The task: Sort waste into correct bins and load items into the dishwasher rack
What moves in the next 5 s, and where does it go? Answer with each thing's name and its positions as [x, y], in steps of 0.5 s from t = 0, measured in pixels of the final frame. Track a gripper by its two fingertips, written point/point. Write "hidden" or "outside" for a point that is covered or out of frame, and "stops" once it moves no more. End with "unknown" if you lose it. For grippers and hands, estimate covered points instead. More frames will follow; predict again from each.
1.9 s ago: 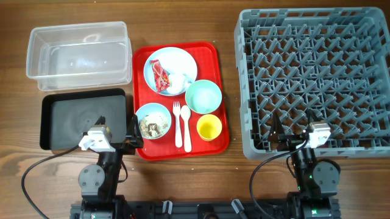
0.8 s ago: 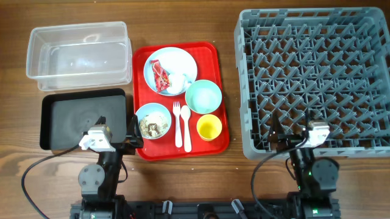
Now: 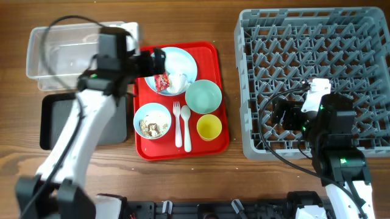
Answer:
red candy wrapper: [160, 75] hidden hidden [75, 65] stops
crumpled white napkin: [177, 83] [177, 83] [133, 73] [106, 68] stops
light blue bowl: [152, 121] [152, 121] [152, 121] [152, 121] [152, 121] [139, 108] [108, 101] [101, 94] [107, 96] [149, 108] [157, 111]
rice and food scraps: [154, 125] [154, 125] [154, 125] [154, 125] [154, 125] [139, 113] [100, 114] [95, 118] stops
robot's left gripper: [134, 57]/[163, 55] [171, 84]/[172, 84] [97, 47]/[105, 43] [139, 97]/[158, 93] [170, 123]/[175, 123] [163, 107]/[163, 107] [107, 89]/[107, 89] [91, 84]/[91, 84] [91, 82]/[91, 82] [171, 103]/[171, 103] [167, 110]/[184, 109]

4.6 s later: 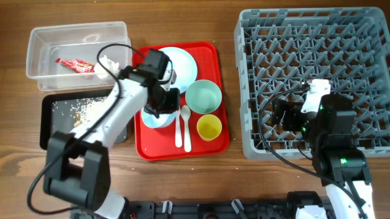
yellow cup: [209, 127] [207, 124] [205, 121] [214, 69] [230, 83] [257, 93] [287, 101] [309, 109] [302, 113] hidden hidden
robot's left gripper: [174, 109]/[174, 109] [176, 109]/[194, 109] [196, 129]/[196, 129] [210, 74]/[210, 74] [227, 89]/[227, 89] [220, 89]/[228, 85] [139, 93]/[158, 84] [133, 93]/[153, 85] [132, 96]/[153, 87] [113, 109]/[140, 95] [113, 109]/[140, 95]
robot's right gripper: [274, 100]/[306, 101] [274, 100]/[306, 102] [274, 101]/[306, 102] [233, 101]/[241, 81] [235, 98]/[236, 79] [235, 93]/[237, 79] [274, 86]/[292, 86] [303, 107]/[323, 114] [292, 102]/[322, 113] [219, 79]/[243, 73] [215, 99]/[223, 98]

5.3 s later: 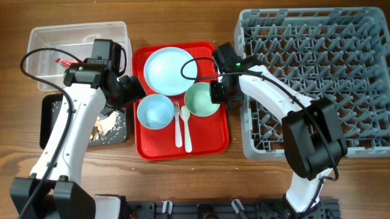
light blue bowl: [155, 112] [155, 112] [155, 112] [155, 112] [155, 112] [159, 114] [183, 102] [288, 34] [323, 23] [305, 36] hidden
mint green bowl: [202, 99] [251, 20] [283, 23] [269, 32] hidden hidden [256, 49] stops
robot's left gripper: [113, 109]/[140, 95] [113, 107]/[140, 93] [113, 107]/[140, 93] [113, 106]/[140, 92] [95, 116]/[123, 99] [79, 123]/[101, 98] [80, 123]/[101, 98] [101, 106]/[125, 86] [107, 105]/[132, 86] stops
robot's right gripper: [219, 99]/[220, 99] [285, 15]/[285, 15] [292, 23]/[292, 23] [277, 39]/[278, 38] [216, 61]/[236, 54] [171, 116]/[180, 113] [187, 99]/[187, 99] outside [330, 28]/[331, 28] [307, 35]/[314, 33] [278, 38]/[302, 34]

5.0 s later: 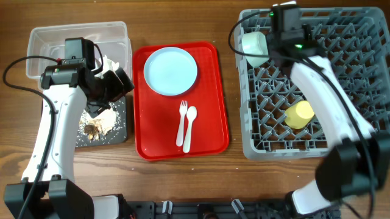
light blue plate: [171, 71] [171, 71] [171, 71] [199, 47] hidden hidden [284, 82] stops
white plastic spoon: [190, 129] [190, 129] [190, 129] [190, 129] [190, 129] [190, 129] [190, 129] [191, 130] [192, 131] [193, 132] [220, 118]
robot's left gripper: [107, 106]/[132, 87] [96, 119]/[122, 99] stops
robot's right gripper: [278, 38]/[302, 34] [190, 69]/[209, 65] [191, 81]/[198, 82] [215, 63]/[216, 63] [328, 48]/[328, 48] [293, 65]/[304, 64] [228, 73]/[250, 70] [185, 118]/[202, 117] [192, 113]/[202, 113] [194, 114]/[203, 116] [198, 115]/[199, 115]

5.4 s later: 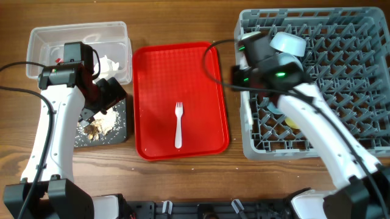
white plastic fork: [179, 125] [179, 125] [179, 125] [179, 125] [185, 125] [219, 113] [258, 100] [253, 110] stops
robot's left gripper: [95, 117]/[121, 98] [95, 117]/[121, 98] [95, 117]/[121, 98] [95, 117]/[121, 98] [95, 117]/[121, 98] [95, 117]/[121, 98] [95, 117]/[121, 98] [123, 95]/[152, 85] [126, 118]/[158, 115] [121, 124]/[153, 121] [121, 124]/[153, 121]
robot's right gripper: [240, 75]/[241, 75] [254, 72]/[263, 72] [209, 79]/[221, 76] [171, 105]/[186, 101] [183, 111]/[189, 110] [209, 89]/[215, 89] [258, 74]/[271, 74] [239, 72]/[263, 69] [255, 96]/[285, 97] [268, 114]/[301, 115] [285, 103]/[321, 102]

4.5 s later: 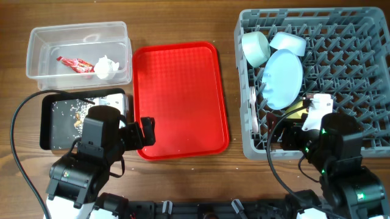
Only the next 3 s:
robot's left gripper: [121, 124]/[153, 121] [121, 124]/[153, 121] [121, 124]/[153, 121] [121, 124]/[153, 120] [120, 125]/[153, 122] [100, 122]/[131, 116] [100, 117]/[130, 114]
robot's right gripper: [268, 114]/[301, 115] [283, 101]/[319, 101] [280, 107]/[316, 105] [275, 112]/[309, 110] stops

